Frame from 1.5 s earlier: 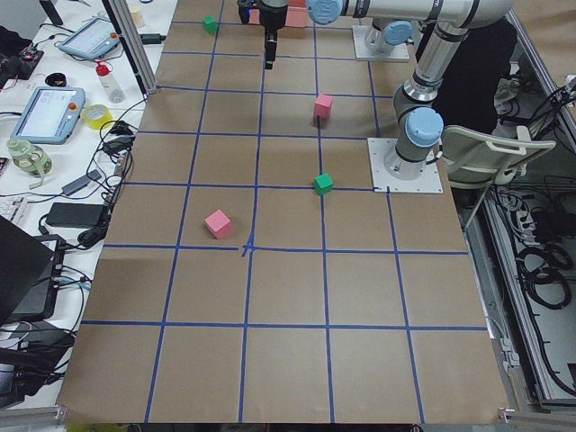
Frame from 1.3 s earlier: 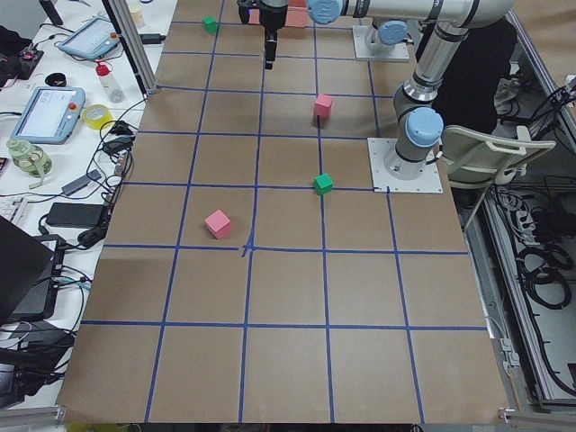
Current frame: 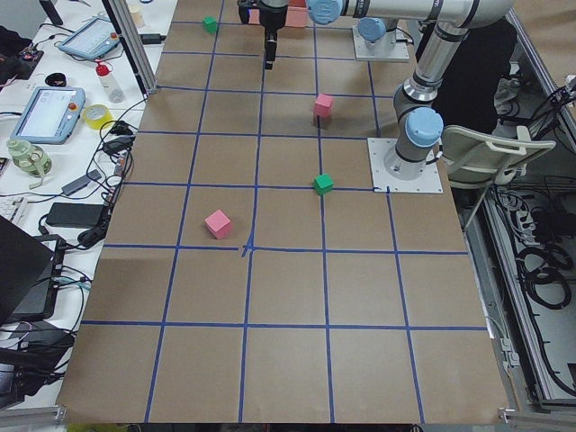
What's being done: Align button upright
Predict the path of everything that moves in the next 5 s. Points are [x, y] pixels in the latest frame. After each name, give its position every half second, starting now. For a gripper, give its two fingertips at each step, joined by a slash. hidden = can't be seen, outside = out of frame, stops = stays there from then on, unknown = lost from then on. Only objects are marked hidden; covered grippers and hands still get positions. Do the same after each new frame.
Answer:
robot's right gripper: outside [274, 3]/outside [275, 4]/outside [271, 9]/outside [269, 11]/[272, 1] [270, 10]/outside [273, 11]/[275, 0] [276, 14]/[278, 3] stops

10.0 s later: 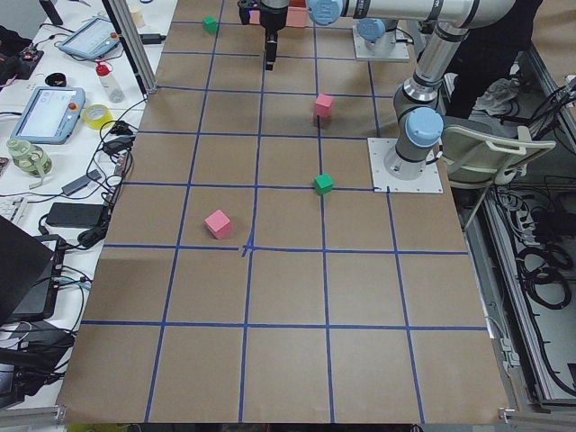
robot's right gripper: [271, 11]/[275, 4] [271, 11]/[275, 4] [272, 10]/[276, 3] [273, 10]/[276, 3] [275, 12]/[278, 5] [276, 14]/[279, 7] [277, 14]/[280, 8] [278, 13]/[280, 9] [277, 9]/[278, 4] outside outside

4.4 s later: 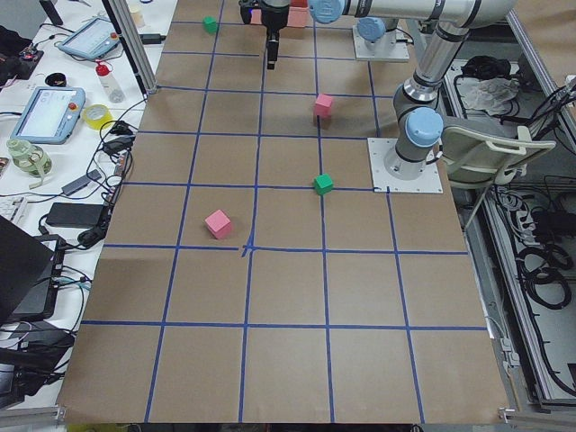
robot's right gripper: outside outside [256, 20]/[254, 15] [258, 61]/[256, 56] [265, 85]/[264, 80] [270, 95]/[269, 89] [274, 97]/[272, 91] [274, 97]/[273, 91] [273, 95]/[271, 86] [269, 82]/[265, 71] [269, 32]/[267, 21]

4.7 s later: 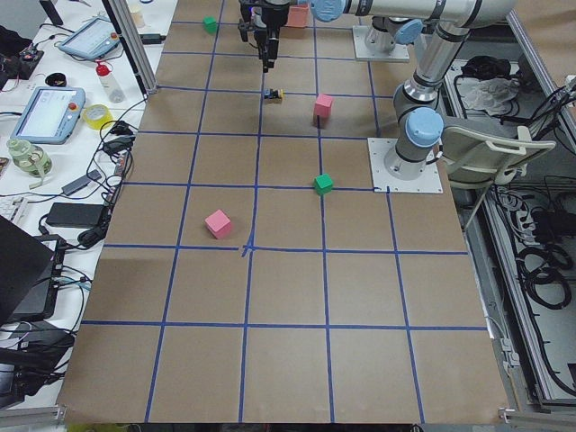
robot's left gripper: [270, 69]/[269, 51] [273, 74]/[273, 57] [277, 80]/[276, 63] [280, 84]/[277, 68] [278, 87]/[273, 71] [279, 91]/[274, 75] [281, 98]/[277, 83] [279, 101]/[278, 86] [278, 100]/[278, 88] [276, 94]/[276, 89] [274, 91]/[274, 86]
robot's right gripper: [267, 61]/[264, 49] [273, 11]/outside outside outside stops

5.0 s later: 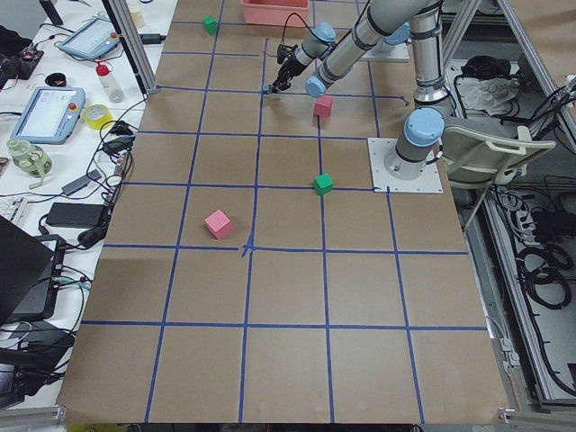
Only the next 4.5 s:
robot's left gripper: [274, 91]/[274, 86] [273, 85]/[272, 79] [279, 79]/[275, 74] [275, 76]/[270, 72] [271, 78]/[265, 75] [271, 82]/[265, 79] [270, 83]/[259, 77] [265, 78]/[247, 67] [274, 67]/[261, 51] [280, 59]/[279, 42]

